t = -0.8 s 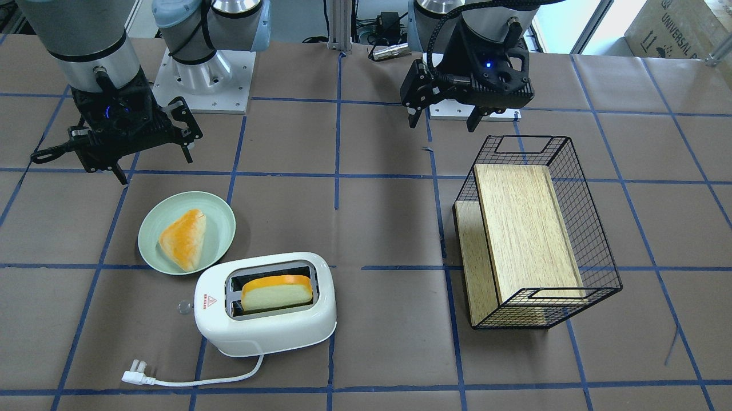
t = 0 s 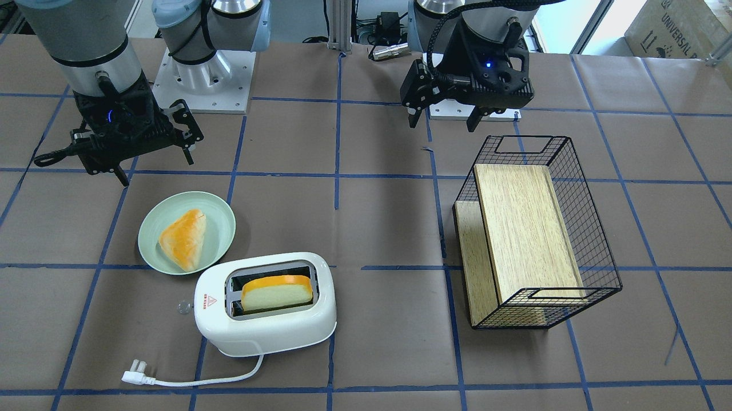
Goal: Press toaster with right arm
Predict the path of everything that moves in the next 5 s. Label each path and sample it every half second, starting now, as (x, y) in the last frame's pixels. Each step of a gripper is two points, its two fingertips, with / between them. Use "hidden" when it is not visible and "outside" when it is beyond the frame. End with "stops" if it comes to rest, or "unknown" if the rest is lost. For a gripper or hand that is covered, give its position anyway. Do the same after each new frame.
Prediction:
left gripper: (125, 185)/(128, 185) (123, 205)/(126, 205) (129, 233)/(132, 233) (136, 261)/(139, 261) (150, 269)/(153, 269) (165, 275)/(168, 275) (176, 288)/(180, 288) (182, 303)/(185, 303) (185, 309)/(188, 309) (187, 314)/(190, 314) (189, 320)/(192, 320)

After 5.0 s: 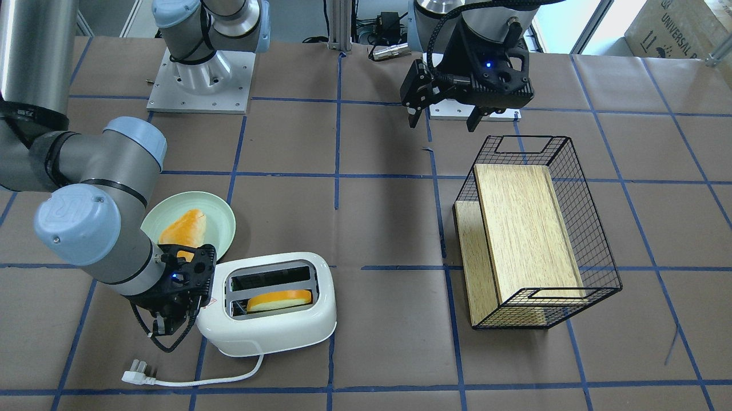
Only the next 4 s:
left gripper: (189, 320)/(192, 320) (190, 321)/(193, 321) (190, 321)/(193, 321) (190, 321)/(193, 321) (190, 321)/(193, 321) (167, 313)/(171, 313) (146, 281)/(150, 280) (133, 220)/(136, 219) (126, 190)/(129, 188)

